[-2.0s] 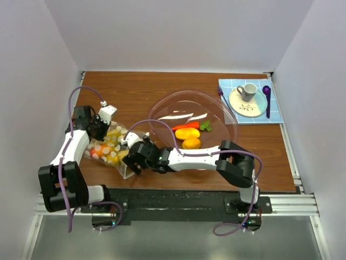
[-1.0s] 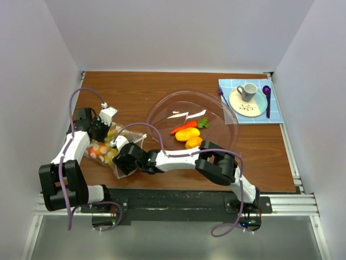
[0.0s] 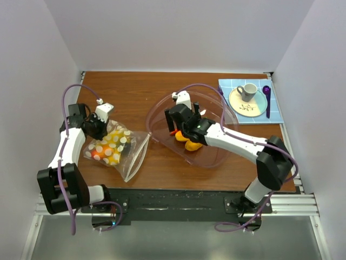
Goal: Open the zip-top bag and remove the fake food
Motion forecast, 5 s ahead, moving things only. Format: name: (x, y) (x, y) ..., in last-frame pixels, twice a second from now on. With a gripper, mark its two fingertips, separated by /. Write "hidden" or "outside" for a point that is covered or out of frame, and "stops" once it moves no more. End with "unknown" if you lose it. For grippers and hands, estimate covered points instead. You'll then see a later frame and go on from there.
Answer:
pale yellow lemon: hidden (184, 108) (188, 114) stops
dark purple plum: (125, 146) (123, 147) hidden hidden hidden hidden hidden (172, 125) stops
yellow banana bunch: (116, 139) (115, 139) (115, 139) (114, 140) (114, 141) (116, 141) (119, 142) (120, 142) (120, 142) (118, 144) (118, 152)
red-orange mango: (102, 152) (100, 151) (98, 148) (98, 148) (98, 149) (101, 150) (103, 151) (104, 152) (104, 152) (102, 152) (110, 154)
bright yellow lemon: (113, 158) (112, 157) (111, 155) (110, 157) (111, 157) (114, 156) (116, 157) (117, 158) (117, 158) (115, 159) (124, 161)
robot's right gripper: (173, 122)/(191, 117) (152, 140)/(170, 128) (134, 165)/(146, 151) (118, 157)/(132, 143) (122, 153)/(132, 143) (130, 160)/(139, 151) (171, 116)/(183, 113) (160, 129)/(177, 121) (138, 157)/(144, 150) (119, 155)/(133, 141) (120, 144)/(127, 136)

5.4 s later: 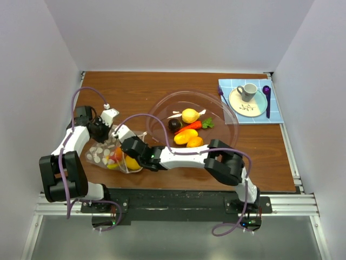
polka-dot zip-top bag: (115, 150) (112, 150) (111, 145) (113, 148) (111, 145) (109, 144) stops
yellow banana bunch: (117, 158) (121, 156) (123, 145) (158, 114) (186, 121) (198, 132) stops
red-orange mango: (117, 155) (147, 170) (158, 179) (158, 181) (159, 186) (160, 189) (160, 190) (161, 188) hidden (191, 128) (190, 128)
bright yellow lemon: (132, 162) hidden (175, 165) (177, 163) (178, 162) hidden (178, 162) stops
yellow-orange oblong fruit: (186, 136) (186, 136) (186, 136) (186, 136) (182, 141) (180, 143) (179, 142) (179, 142) hidden (179, 145) (178, 145)
small orange fruit: (195, 144) (195, 144) (195, 144) (195, 144) hidden (209, 150) (207, 149) (207, 149) hidden (206, 149) (205, 148)
robot's left gripper: (107, 137)/(107, 137) (106, 136)/(106, 136) (106, 138)/(106, 138) (104, 137)/(104, 137) (105, 133)/(105, 133) (103, 120)/(104, 121) (96, 108)/(112, 116) (98, 105)/(114, 115) (121, 123)/(134, 136) (156, 139)/(164, 157) (166, 147)/(171, 165)
robot's right gripper: (131, 142)/(133, 140) (138, 141)/(140, 139) (137, 136)/(138, 134) (169, 98)/(172, 97) (182, 112)/(200, 105) (164, 155)/(179, 139) (157, 192)/(164, 173) (156, 194)/(161, 180) (160, 132)/(168, 125) (186, 114)/(205, 112) (201, 108)/(221, 109)

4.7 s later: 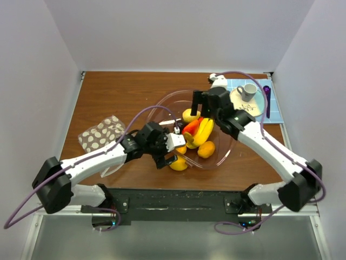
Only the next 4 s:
pale yellow lemon: (190, 115) (185, 116) (183, 117) (183, 116) (186, 114) (190, 113) (194, 112) hidden hidden
dark purple plum: (179, 126) (175, 127) (172, 128) (174, 126) (175, 124) hidden (180, 118) hidden (180, 118)
bright yellow lemon: (178, 163) (177, 166) (175, 174) (174, 184) (173, 190) hidden hidden (183, 139) (180, 141)
yellow-orange oblong fruit: (179, 145) (177, 145) (175, 146) (176, 144) (175, 139) (172, 135) (171, 132) stops
small orange fruit: (206, 149) (203, 148) (200, 149) (201, 149) (200, 148) (196, 147) (191, 148) (191, 149) (194, 149)
robot's left gripper: (165, 144)/(171, 163) (161, 146)/(165, 166) (159, 145)/(164, 163) (157, 136)/(164, 153) (156, 132)/(164, 149) (147, 101)/(160, 117) (141, 103)/(155, 118) (139, 105)/(153, 121) (134, 107)/(149, 121)
robot's right gripper: (193, 106)/(212, 106) (206, 125)/(226, 126) (178, 168)/(191, 154) (170, 190)/(180, 173) (165, 191)/(175, 173) (170, 195)/(175, 185) (160, 161)/(168, 150) (174, 126)/(192, 118) (188, 118)/(209, 111)

